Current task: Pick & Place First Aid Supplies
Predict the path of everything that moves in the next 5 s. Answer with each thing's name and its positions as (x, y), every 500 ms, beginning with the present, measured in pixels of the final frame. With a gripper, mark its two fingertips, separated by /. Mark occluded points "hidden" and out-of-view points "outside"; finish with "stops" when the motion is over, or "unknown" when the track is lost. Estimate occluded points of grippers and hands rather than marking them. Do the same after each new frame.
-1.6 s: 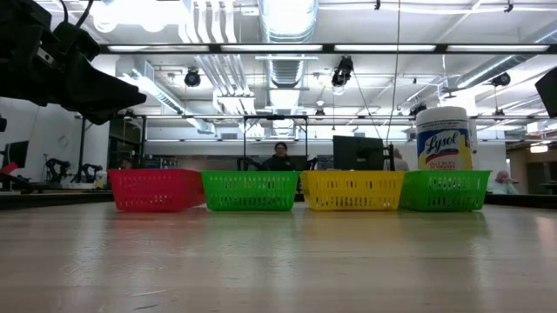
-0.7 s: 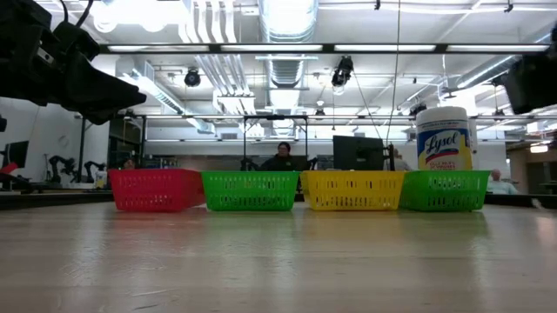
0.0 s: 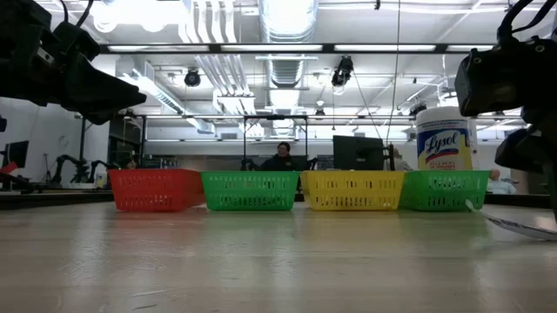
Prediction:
white bandage packet: (521, 228) (534, 230) (547, 232) (547, 232) (547, 232) (547, 232) (547, 234) (542, 237) (526, 230) (506, 218) (486, 206)
robot's right gripper: outside outside outside outside (529, 187)/(498, 189) (520, 190)/(487, 192) (531, 237)/(491, 234) (523, 237)/(494, 235) (513, 236)/(507, 236) (504, 234)/(504, 234) (475, 196)/(475, 196)

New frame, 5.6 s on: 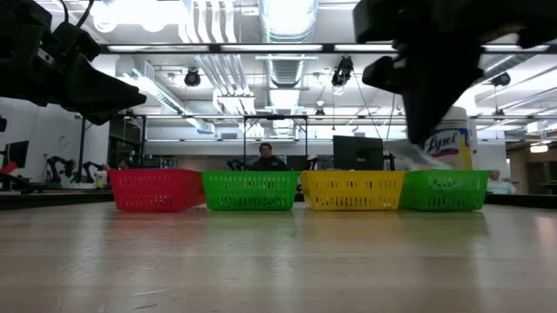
white bandage packet: (416, 156) (355, 133) (353, 130) (351, 127) (351, 126) (355, 166) (352, 194) (350, 199) stops
robot's right gripper: (421, 145)/(421, 145) (370, 128)/(370, 128) (364, 119)/(364, 119) (365, 120)/(365, 120) (364, 122)/(364, 122) (368, 161)/(368, 161) (364, 186)/(364, 186) (361, 187)/(362, 187) (345, 168)/(355, 169) (326, 96)/(331, 102) (468, 48)/(462, 60)

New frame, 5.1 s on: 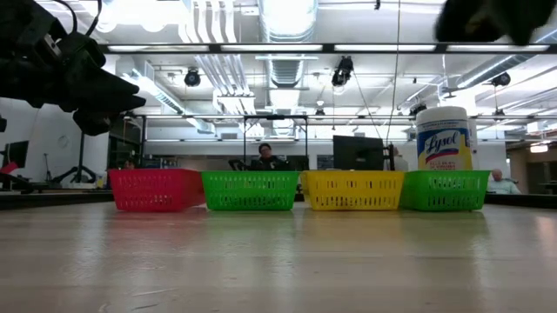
robot's right gripper: (524, 31)/(511, 48) outside outside outside outside outside outside outside outside outside outside

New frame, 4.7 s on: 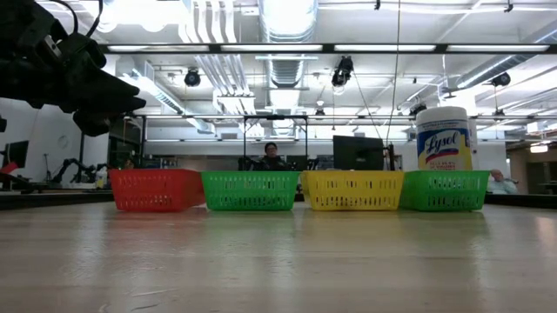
wrapped tan adhesive bandage: hidden hidden hidden (507, 9) hidden (339, 63) (335, 91) (341, 120) (347, 149) (353, 181) (355, 197)
robot's right gripper: outside outside outside outside (378, 21)/(378, 21) (335, 67)/(335, 67) (343, 94)/(342, 94) (345, 109)/(345, 109) (346, 148)/(346, 148) (351, 174)/(351, 174) (354, 189)/(354, 189)

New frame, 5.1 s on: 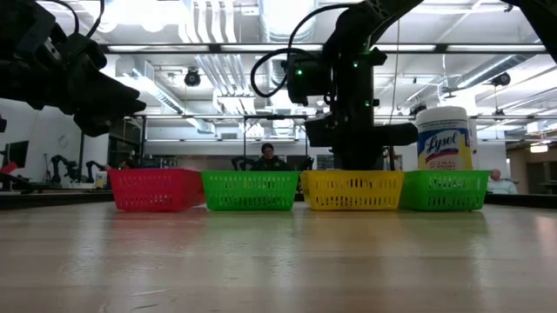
robot's left gripper: (141, 113)/(136, 105) (141, 113)/(136, 105) (141, 113)/(136, 105) (141, 113)/(136, 105) (141, 113)/(137, 105) (141, 113)/(137, 104) (145, 96)/(141, 89) (145, 84)/(139, 76) stops
robot's right gripper: (355, 192)/(355, 192) (355, 190)/(352, 189) (358, 184)/(350, 181) (350, 141)/(348, 140) (359, 92)/(357, 94) (405, 106)/(401, 110) (431, 67)/(427, 73) (446, 38)/(442, 44) (463, 46)/(454, 56) (473, 58)/(466, 65) (491, 52)/(480, 60)

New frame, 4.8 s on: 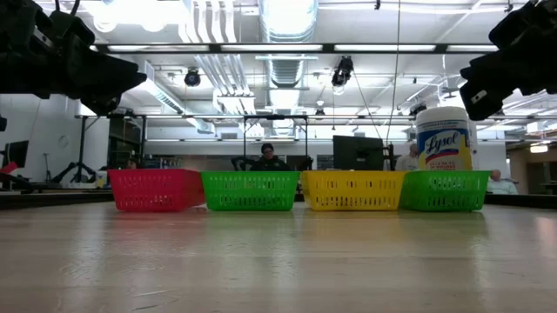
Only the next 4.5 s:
robot's left gripper: (144, 85)/(138, 78) (144, 86)/(138, 79) (145, 88)/(139, 82) (145, 94)/(140, 88) stops
robot's right gripper: (469, 67)/(462, 73) (499, 47)/(484, 56) (464, 69)/(455, 75) (445, 92)/(440, 96) stops

